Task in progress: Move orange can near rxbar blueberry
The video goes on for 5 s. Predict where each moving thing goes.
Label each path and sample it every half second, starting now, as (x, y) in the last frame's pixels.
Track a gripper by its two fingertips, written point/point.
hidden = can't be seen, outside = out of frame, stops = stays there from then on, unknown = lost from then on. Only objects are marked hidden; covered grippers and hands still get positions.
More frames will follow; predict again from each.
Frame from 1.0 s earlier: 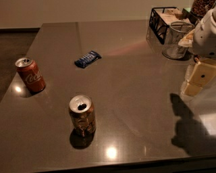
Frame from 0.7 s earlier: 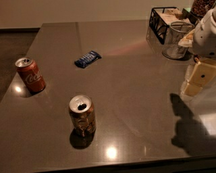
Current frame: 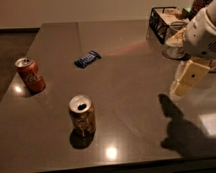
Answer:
orange can: (83, 116) (83, 116) (83, 116) (83, 116) (83, 116) (83, 115) (83, 114) (83, 110) (87, 99) (94, 79) (98, 63)
robot gripper: (174, 98)/(166, 43) (155, 105)/(149, 46) (131, 115)/(126, 52) (111, 126)/(107, 62) (97, 135)/(94, 70) (91, 131)/(89, 80) (85, 127)/(83, 89) (83, 119)/(81, 92) (86, 105)/(85, 81) (92, 82)/(93, 63) (95, 66)/(98, 50)

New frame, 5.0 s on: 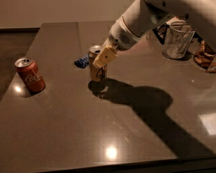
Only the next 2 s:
orange can: (98, 63) (98, 57) stops
robot gripper: (95, 66)/(98, 50) (94, 58)/(97, 44) (94, 56)/(97, 43) (94, 58)/(96, 44) (94, 59)/(96, 45)

